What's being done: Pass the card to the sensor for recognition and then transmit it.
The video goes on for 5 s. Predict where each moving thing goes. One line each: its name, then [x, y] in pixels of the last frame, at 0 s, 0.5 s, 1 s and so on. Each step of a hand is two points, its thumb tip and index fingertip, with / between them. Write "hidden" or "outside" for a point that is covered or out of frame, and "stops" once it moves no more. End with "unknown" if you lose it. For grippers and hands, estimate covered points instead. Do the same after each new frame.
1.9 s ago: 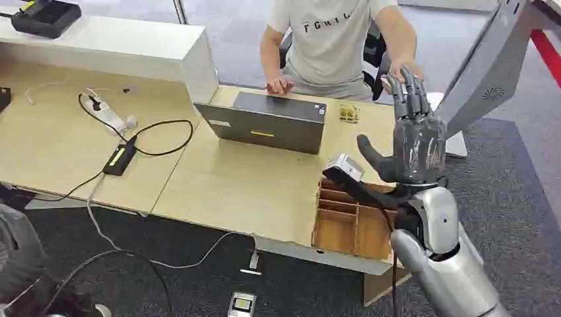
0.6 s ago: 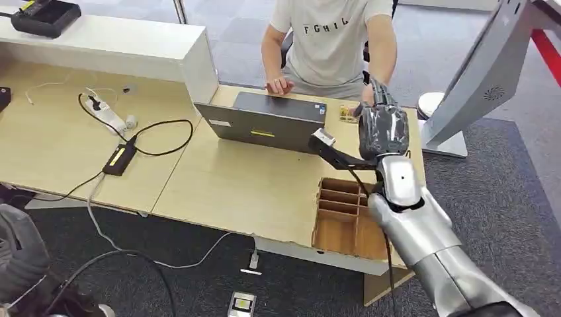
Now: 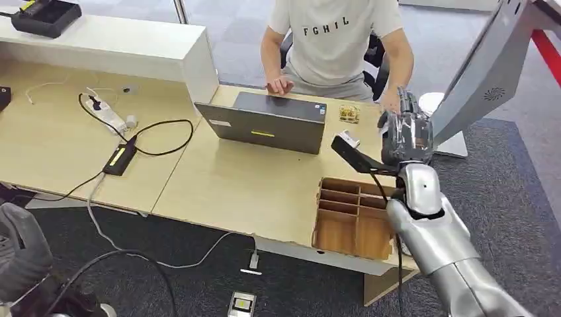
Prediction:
white card: [388, 127] [449, 173] [456, 206] [450, 223] [444, 241] [439, 230] [443, 195] [435, 136] [399, 117] [383, 123] [384, 123]
left robot hand: [6, 207]/[0, 233] [7, 212]/[0, 236] [8, 213]/[0, 236] [9, 211]/[0, 233] [10, 208]/[0, 229] [9, 207]/[0, 227] [9, 204]/[0, 221] [16, 200]/[0, 209] [28, 200]/[0, 204] [31, 205]/[0, 209] [31, 207]/[0, 211]
right robot hand: [383, 128]/[383, 118] [443, 178]/[448, 166] [447, 210]/[451, 199] [442, 228]/[445, 217] [437, 246]/[440, 236] [434, 236]/[438, 224] [436, 200]/[442, 187] [428, 143]/[431, 128] [395, 126]/[393, 110] [381, 130]/[378, 117] [379, 131]/[384, 108]
human hand on the right: [380, 109]/[386, 120] [373, 119]/[376, 130] [373, 119]/[376, 130] [373, 119]/[376, 130] [373, 119]/[376, 130] [373, 119]/[376, 130] [376, 112]/[380, 123] [379, 100]/[387, 109] [368, 99]/[379, 109] [359, 104]/[370, 115] [372, 101]/[383, 107]

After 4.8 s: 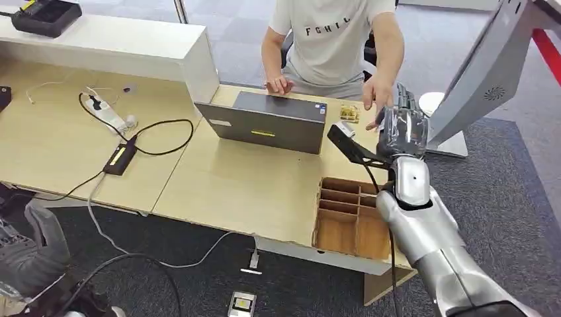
left robot hand: [31, 206]/[0, 210] [31, 209]/[0, 212] [29, 212]/[0, 216] [26, 214]/[0, 223] [20, 214]/[0, 228] [18, 209]/[0, 226] [16, 207]/[0, 224] [12, 208]/[0, 228] [7, 208]/[0, 232] stops
right robot hand: [382, 130]/[380, 118] [375, 133]/[390, 93] [373, 163]/[400, 109] [375, 212]/[411, 154] [380, 219]/[421, 161] [371, 214]/[402, 160] [358, 215]/[382, 163] [354, 211]/[377, 161] [359, 205]/[384, 162] [375, 205]/[400, 166] [377, 205]/[396, 176]
human hand on the left: [292, 85]/[283, 93] [292, 85]/[283, 93] [298, 59]/[291, 65] [308, 17]/[305, 19] [315, 0]/[314, 0] [322, 0]/[323, 0] [329, 22]/[331, 25] [332, 54]/[334, 62] [330, 63]/[332, 71] [330, 66]/[330, 74] [329, 67]/[329, 75]
human hand on the right: [366, 108]/[378, 115] [381, 92]/[390, 95] [384, 94]/[394, 99] [380, 109]/[391, 118] [378, 115]/[390, 126] stops

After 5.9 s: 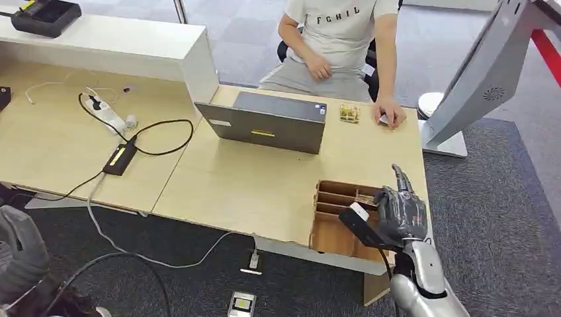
tan card: [373, 197] [371, 193] [372, 192] [372, 194] [372, 197] [372, 197] [372, 197] [368, 195] [364, 192] [370, 184] [383, 164]
right robot hand: [373, 204]/[377, 196] [373, 203]/[388, 176] [387, 200]/[413, 158] [375, 199]/[397, 162] [375, 203]/[398, 164] [366, 208]/[387, 170] [352, 213]/[369, 171] [358, 201]/[371, 171] [362, 198]/[363, 188] [367, 191]/[366, 182] [380, 175]/[376, 168]

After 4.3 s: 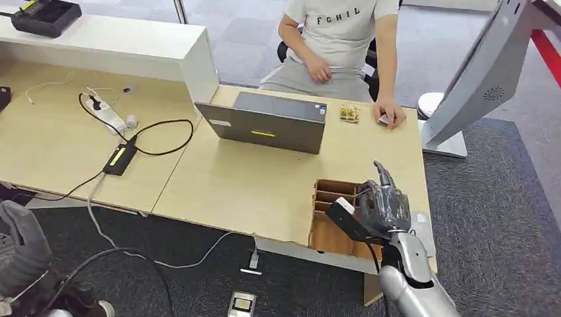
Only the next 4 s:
tan card: [365, 192] [377, 172] [390, 153] [376, 124] [355, 94] [343, 78] [343, 86] hidden hidden
left robot hand: [6, 204]/[0, 226] [5, 205]/[0, 228] [4, 206]/[0, 231] stops
right robot hand: [362, 198]/[362, 188] [375, 181]/[372, 174] [388, 164]/[382, 159] [372, 138]/[365, 133] [348, 109]/[341, 105] [335, 95]/[328, 92] [336, 104]/[330, 101] [336, 121]/[343, 101] [334, 143]/[361, 96]
human hand on the left: [330, 68]/[330, 77] [330, 68]/[330, 77] [330, 68]/[330, 77] [326, 74]/[324, 82] [321, 80]/[318, 88] [317, 84]/[313, 93] [315, 85]/[312, 94] [313, 80]/[310, 89] [309, 70]/[309, 78]
human hand on the right: [377, 119]/[390, 125] [377, 119]/[390, 125] [377, 119]/[390, 125] [368, 102]/[373, 100] [356, 80]/[351, 69] [345, 68]/[339, 59] [337, 73]/[341, 82] [345, 79]/[353, 93] [365, 88]/[373, 97]

